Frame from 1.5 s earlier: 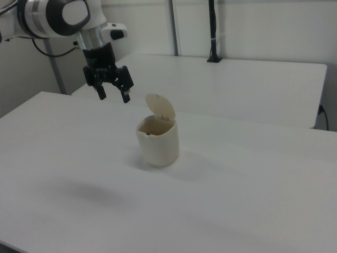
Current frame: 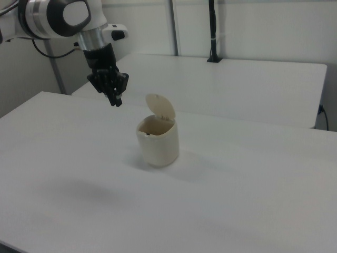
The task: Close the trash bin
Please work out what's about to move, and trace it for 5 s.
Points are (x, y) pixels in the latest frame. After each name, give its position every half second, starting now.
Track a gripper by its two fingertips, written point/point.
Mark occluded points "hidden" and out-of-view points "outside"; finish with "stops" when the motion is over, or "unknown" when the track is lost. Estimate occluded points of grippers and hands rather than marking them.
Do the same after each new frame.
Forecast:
cream trash bin lid: (161, 106) (161, 106) (161, 106) (161, 106) (158, 113) (156, 121) (156, 125) stops
gripper: (120, 105)/(115, 104) (136, 93)/(134, 93) (153, 83)/(153, 83) (160, 83)/(160, 83) (161, 103)/(160, 103) (156, 123)/(155, 123) (155, 129)/(155, 129) (156, 123)/(155, 123) (133, 108)/(132, 108) (114, 103)/(105, 103) (120, 101)/(97, 101)

